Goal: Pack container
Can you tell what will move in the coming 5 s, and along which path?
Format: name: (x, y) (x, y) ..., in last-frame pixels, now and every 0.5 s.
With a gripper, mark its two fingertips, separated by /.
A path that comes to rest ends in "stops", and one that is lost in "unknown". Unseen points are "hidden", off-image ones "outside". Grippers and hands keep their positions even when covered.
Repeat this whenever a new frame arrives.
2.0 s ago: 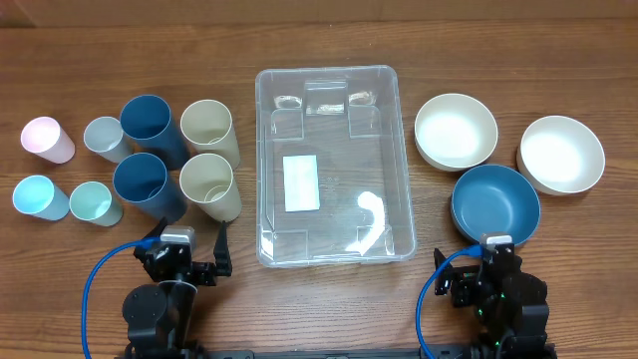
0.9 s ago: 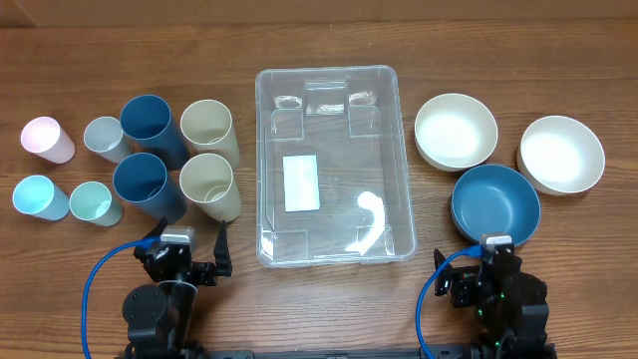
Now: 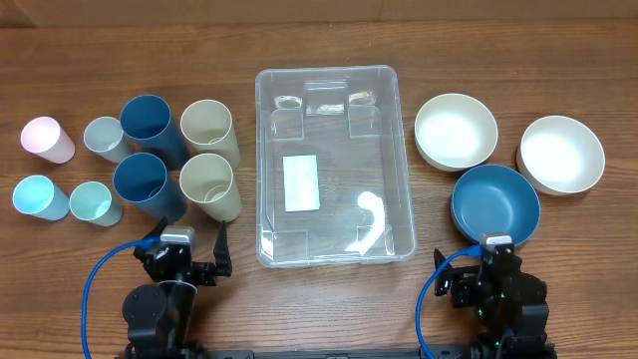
white bowl: (560, 155) (560, 155) (560, 155) (560, 155) (560, 155) (560, 155) (560, 155) (567, 146) (578, 132) (474, 64) (364, 111)
robot's right gripper: (436, 253)/(486, 247) (436, 253)/(485, 247) (429, 226)/(480, 212) (415, 234)/(460, 210) (475, 164)/(539, 163) (512, 145)/(564, 174) (565, 161)/(592, 205) (569, 165)/(582, 194) (578, 183)/(578, 183) (445, 92)/(445, 92) (361, 127)/(361, 127)

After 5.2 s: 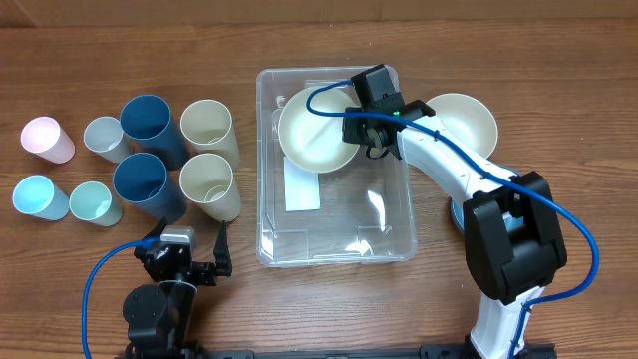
blue bowl: (495, 206) (495, 206) (495, 206) (499, 208) (508, 192) (442, 108) (331, 121) (320, 134) stops
white bowl: (456, 132) (456, 132) (456, 132) (456, 132) (456, 132) (456, 132) (456, 132) (456, 132) (456, 132) (456, 132) (469, 123)
robot's right gripper: (355, 126)/(361, 127) (382, 93)/(414, 97) (550, 165)/(575, 192) (513, 231)/(524, 247) (542, 247)/(542, 247) (464, 117)/(464, 117) (358, 135)/(358, 135) (350, 113)/(374, 115) (526, 83)/(556, 104) (487, 134)/(511, 154) (491, 157)/(491, 157)

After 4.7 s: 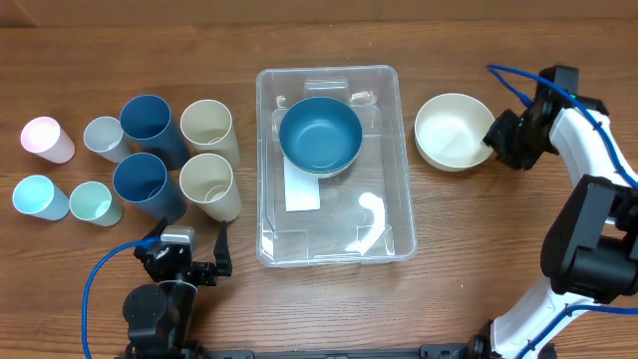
white bowl: (456, 132) (477, 117) (351, 86) (329, 119) (320, 132) stops
robot's left gripper: (168, 219)/(221, 222) (168, 219)/(221, 222) (168, 219)/(221, 222) (168, 219)/(221, 222) (168, 219)/(221, 222) (172, 220)/(224, 222) (133, 211)/(194, 209) (15, 100)/(95, 75) outside/(36, 92) outside outside
robot's right gripper: (484, 145)/(496, 155) (508, 141)/(508, 141) (396, 97)/(396, 97) (356, 122)/(363, 122) (430, 58)/(469, 72) (576, 92)/(613, 140) stops

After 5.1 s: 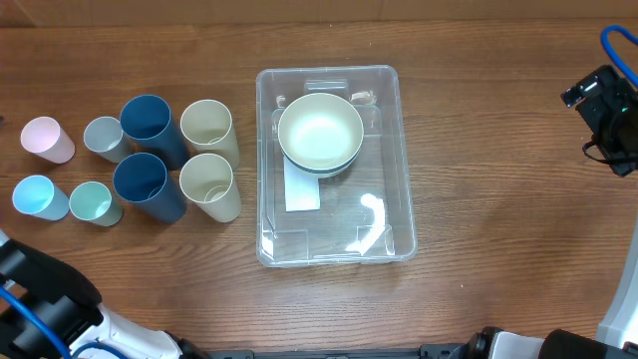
small pink cup: (48, 140) (48, 140) (48, 140) (50, 140) (34, 122) (68, 54) (343, 116) (379, 168) (376, 172) stops
robot's left gripper: outside (10, 169)/(39, 131) (24, 154)/(51, 126) (27, 159)/(47, 139) (40, 152)/(40, 152) (45, 18)/(45, 18) (340, 128)/(341, 129) (362, 158)/(364, 159) (356, 159)/(363, 163) (187, 72)/(222, 71) (52, 145)/(74, 126)

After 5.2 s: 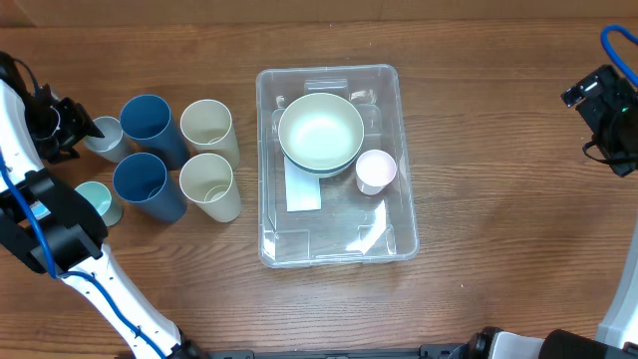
small grey cup: (108, 139) (89, 123) (159, 99) (326, 118) (378, 165) stops
small light blue cup: (42, 200) (42, 200) (42, 200) (42, 200) (42, 200) (42, 200) (42, 200) (44, 201) (46, 201) (37, 154) (163, 101)
robot's left gripper: (82, 153)/(103, 135) (99, 153)/(100, 153) (76, 57)/(76, 57) (357, 128)/(358, 129) (357, 149)/(364, 154) (204, 64)/(249, 72) outside/(5, 203) (12, 223)/(29, 196) (26, 224)/(44, 202) (32, 213)/(32, 213) (204, 64)/(205, 64)

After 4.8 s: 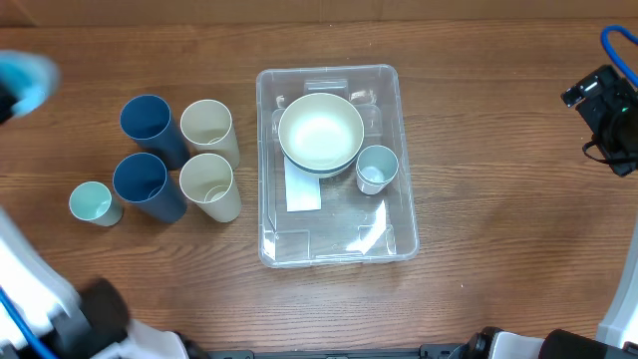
small light blue cup: (20, 83) (377, 129) (378, 158) (378, 163) stops
small mint green cup: (96, 203) (96, 203) (96, 203) hidden (96, 203) (81, 186) (62, 164) (44, 142) (290, 132) (384, 140) (379, 161)
robot's left gripper: (14, 97)/(14, 97) (357, 111)/(357, 111) (364, 135)/(368, 140) (250, 80)/(306, 112) outside/(29, 167) (54, 237)/(82, 201) (72, 224)/(81, 211) (30, 158)/(30, 158) (317, 74)/(317, 74) (367, 129)/(370, 133) (251, 68)/(308, 90)

